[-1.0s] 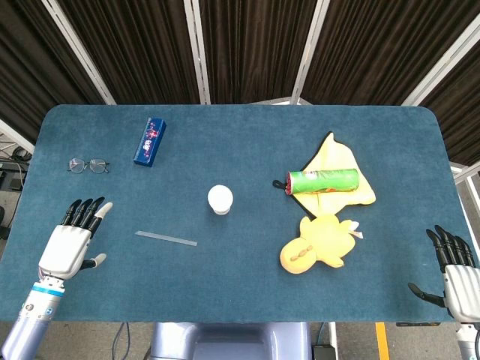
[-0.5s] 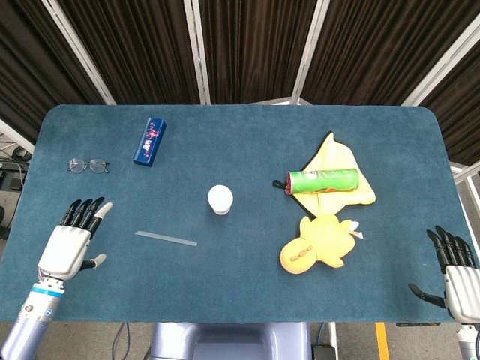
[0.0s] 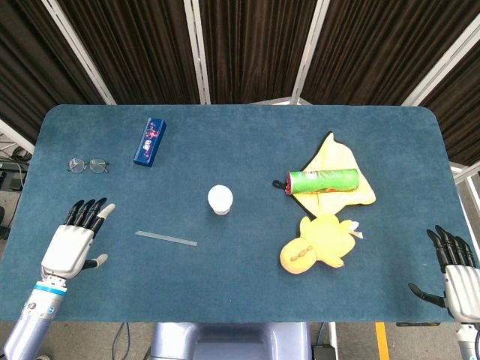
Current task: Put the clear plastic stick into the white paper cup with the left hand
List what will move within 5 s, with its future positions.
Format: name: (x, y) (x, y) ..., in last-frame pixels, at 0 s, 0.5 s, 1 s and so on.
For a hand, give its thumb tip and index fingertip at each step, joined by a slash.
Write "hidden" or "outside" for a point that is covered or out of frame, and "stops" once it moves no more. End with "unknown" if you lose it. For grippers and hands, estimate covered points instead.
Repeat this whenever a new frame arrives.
clear plastic stick: (166, 238) (166, 238) (166, 238) (166, 238) (166, 238) (166, 238) (166, 238) (166, 237) (169, 235) (176, 227) (199, 208)
left robot hand: (107, 256)/(114, 205) (125, 241)/(129, 223) (150, 241)/(155, 226) (160, 243)/(164, 230) (157, 241)/(161, 231) (159, 241)/(161, 232) (168, 242)/(170, 234) (175, 242)/(178, 235) (180, 241)/(182, 237) (187, 233)/(188, 227) (207, 211)/(208, 205)

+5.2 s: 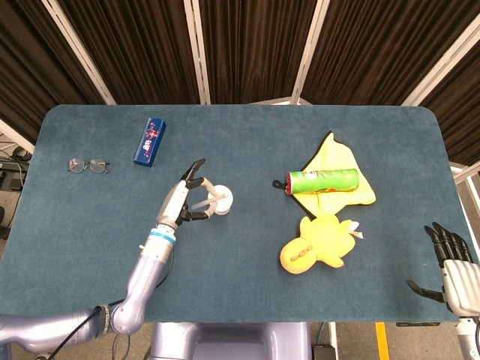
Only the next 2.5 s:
clear plastic stick: (209, 201) (219, 188) (223, 188) stops
left robot hand: (215, 202)/(216, 196) (222, 191)/(223, 183) (225, 190)/(227, 182) (220, 194)/(222, 176) (209, 207)/(214, 186) (158, 233)/(164, 196)

